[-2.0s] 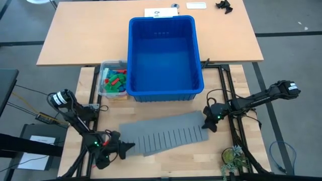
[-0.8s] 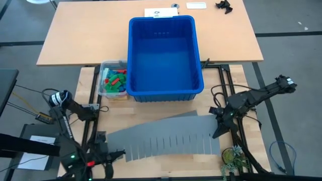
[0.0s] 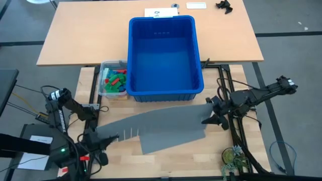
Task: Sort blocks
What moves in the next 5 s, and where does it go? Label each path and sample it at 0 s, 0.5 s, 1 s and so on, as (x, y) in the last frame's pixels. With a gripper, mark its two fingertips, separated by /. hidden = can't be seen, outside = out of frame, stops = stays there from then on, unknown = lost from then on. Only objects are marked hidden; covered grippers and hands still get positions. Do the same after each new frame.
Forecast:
long gray slotted divider: (153, 124) (159, 126) (158, 124) (157, 122) (158, 119) (160, 115) (163, 107) (169, 79) (174, 51) (177, 37) (178, 40)
short gray slotted divider: (171, 132) (171, 132) (168, 129) (166, 126) stops
robot's left gripper: (120, 134)/(120, 134) (119, 135)/(119, 135) (119, 136)/(120, 136) (120, 136)/(121, 136) (121, 135)/(121, 136) (121, 134)/(122, 135) (123, 121)/(128, 128) (127, 109)/(133, 116) (130, 94)/(137, 100) (151, 91)/(153, 99) (156, 91)/(156, 98)
robot's right gripper: (201, 123)/(197, 117) (206, 115)/(201, 105) (196, 109)/(193, 99) (177, 121)/(174, 112) (171, 119)/(169, 111) (171, 116)/(170, 115) (177, 101)/(177, 101) (187, 77)/(187, 77) (192, 54)/(192, 54) (194, 44)/(194, 44) (194, 46)/(194, 46)

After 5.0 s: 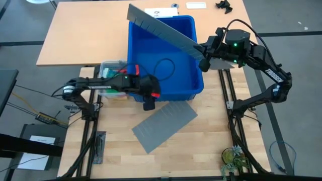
short gray slotted divider: (165, 125) (165, 124) (168, 130) (171, 136) (173, 141) stops
blue plastic bin: (164, 59) (166, 61) (172, 66) (178, 72) (183, 76) (183, 76) (183, 76) (180, 75) (175, 74) (175, 72) (178, 74)
clear tub of colored blocks: (114, 79) (114, 79) (114, 79) (114, 79) (114, 79) (114, 79) (114, 79) (113, 79) (112, 80) (109, 82) (108, 84)
robot's left gripper: (156, 91)/(156, 98) (167, 93)/(168, 96) (181, 100)/(181, 104) (191, 106)/(191, 111) (177, 97)/(176, 107) (156, 100)/(154, 109) (156, 104)/(150, 111) (158, 105)/(153, 111) (164, 105)/(162, 108) (175, 102)/(173, 105) (188, 106)/(187, 110)

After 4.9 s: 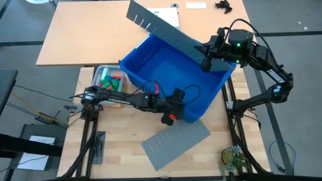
long gray slotted divider: (178, 39) (178, 39) (178, 40) (179, 41) (180, 43) (181, 43) (181, 43) (180, 44) (180, 44) (180, 45) (177, 50)
blue plastic bin: (178, 73) (178, 75) (177, 73) (176, 72) (176, 70) (175, 68) (177, 65) (177, 68) (175, 73) (171, 75) (169, 77)
robot's left gripper: (186, 106)/(185, 109) (193, 106)/(192, 109) (195, 97)/(195, 101) (200, 99)/(200, 108) (186, 98)/(184, 108) (163, 93)/(161, 101) (169, 87)/(168, 93) (170, 91)/(170, 95) (172, 100)/(172, 103) (170, 97)/(171, 105) (158, 73)/(159, 84)
robot's right gripper: (196, 46)/(196, 46) (196, 46)/(196, 46) (196, 47)/(196, 47) (196, 47)/(196, 47) (197, 49)/(197, 49) (197, 50)/(197, 49) (197, 50)/(197, 50) (197, 50)/(197, 49) (197, 50)/(197, 50) (197, 51)/(197, 51) (196, 56)/(196, 56)

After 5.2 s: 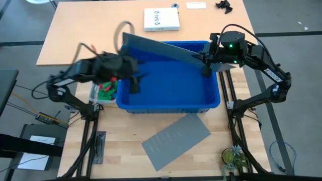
long gray slotted divider: (175, 53) (158, 26) (174, 13) (178, 14) (182, 15) (178, 17) (173, 19) (180, 24) (189, 29) (188, 41) (178, 50)
robot's left gripper: (145, 62)/(148, 72) (130, 55)/(135, 64) (141, 65)/(145, 73) (151, 63)/(155, 71) (149, 58)/(152, 65) (151, 59)/(154, 65) (150, 59)/(152, 66) (152, 62)/(152, 63) (144, 57)/(145, 57) (139, 62)/(140, 62) (132, 68)/(132, 68)
robot's right gripper: (192, 55)/(192, 55) (181, 39)/(181, 39) (188, 29)/(188, 29) (191, 28)/(191, 28) (189, 32)/(189, 32) (187, 32)/(187, 32) (184, 34)/(184, 34) (182, 35)/(181, 34) (196, 33)/(198, 26) (214, 37)/(218, 30) (225, 43)/(230, 32)

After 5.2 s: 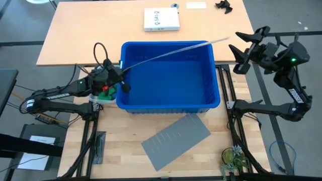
long gray slotted divider: (174, 53) (171, 60) (167, 67) (165, 72) (165, 71) (165, 62) (165, 58) (164, 60) (164, 60) (165, 61) (167, 66)
robot's left gripper: (130, 68)/(130, 69) (132, 72)/(132, 73) (131, 70)/(131, 70) (131, 70)/(131, 70) (130, 69)/(131, 70) (117, 59)/(121, 65) (115, 56)/(120, 63) (121, 49)/(126, 57) (124, 50)/(127, 58) (127, 57)/(128, 58) (131, 66)/(131, 67)
robot's right gripper: (227, 45)/(233, 33) (219, 55)/(222, 45) (195, 67)/(197, 58) (193, 68)/(193, 62) (190, 69)/(190, 68) (192, 60)/(192, 60) (197, 57)/(197, 57) (196, 59)/(196, 59) (196, 59)/(196, 59) (196, 58)/(196, 58) (202, 61)/(202, 61)

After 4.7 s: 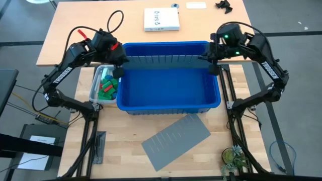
long gray slotted divider: (166, 62) (168, 68) (167, 69) (167, 66) (169, 73) (169, 74) (169, 77) (169, 78) (169, 78) (170, 80) (171, 81)
robot's left gripper: (129, 60)/(129, 61) (131, 67)/(131, 68) (130, 66)/(131, 67) (130, 66)/(131, 66) (131, 72)/(131, 73) (131, 73)/(131, 74) (128, 72)/(128, 73) (132, 78)/(132, 79) stops
robot's right gripper: (199, 58)/(199, 58) (202, 61)/(202, 61) (201, 63)/(201, 63) (200, 61)/(200, 61) (203, 67)/(203, 67) (202, 68)/(202, 68) (202, 71)/(202, 71) (203, 73)/(203, 73) (204, 73)/(204, 73) stops

